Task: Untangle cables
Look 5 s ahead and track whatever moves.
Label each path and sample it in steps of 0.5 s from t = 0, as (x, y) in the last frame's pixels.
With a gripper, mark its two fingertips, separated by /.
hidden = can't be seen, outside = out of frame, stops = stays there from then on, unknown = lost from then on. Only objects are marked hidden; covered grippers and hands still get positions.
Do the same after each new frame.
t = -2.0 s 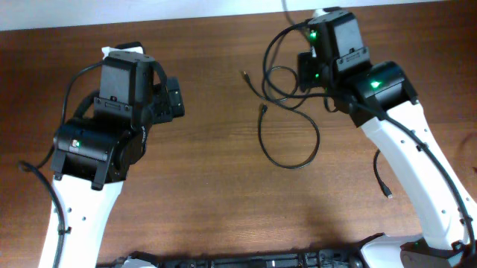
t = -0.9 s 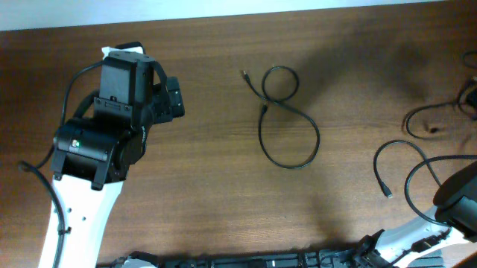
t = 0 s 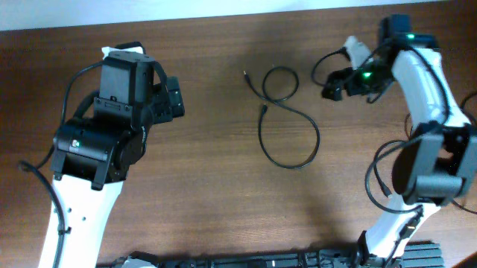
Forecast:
short black looped cable: (285, 119) (285, 119) (282, 120) (276, 116) (307, 69) (345, 64) (384, 69) (416, 74) stops
robot's right gripper: (322, 95)/(349, 89) (283, 118)/(300, 109) (285, 116)/(299, 105) (281, 129)/(281, 129) (302, 64)/(302, 64) outside (445, 13)/(453, 18) (417, 35)/(451, 51) (357, 13)/(405, 11) (354, 24)/(401, 21) (351, 29)/(397, 26)

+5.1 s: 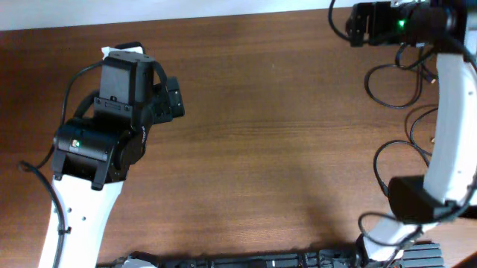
robot's left gripper: (122, 96)/(171, 88) (122, 96)/(171, 88) (122, 96)/(171, 88) (122, 96)/(171, 88) (122, 96)/(171, 88) (122, 96)/(171, 88) (122, 96)/(171, 88) (123, 102)/(171, 92) (122, 130)/(160, 120) (123, 161)/(160, 153) (132, 157)/(172, 158)
robot's right gripper: (345, 27)/(392, 23) (327, 75)/(370, 66) (329, 109)/(371, 98) (326, 140)/(364, 132) (330, 147)/(368, 142) stops

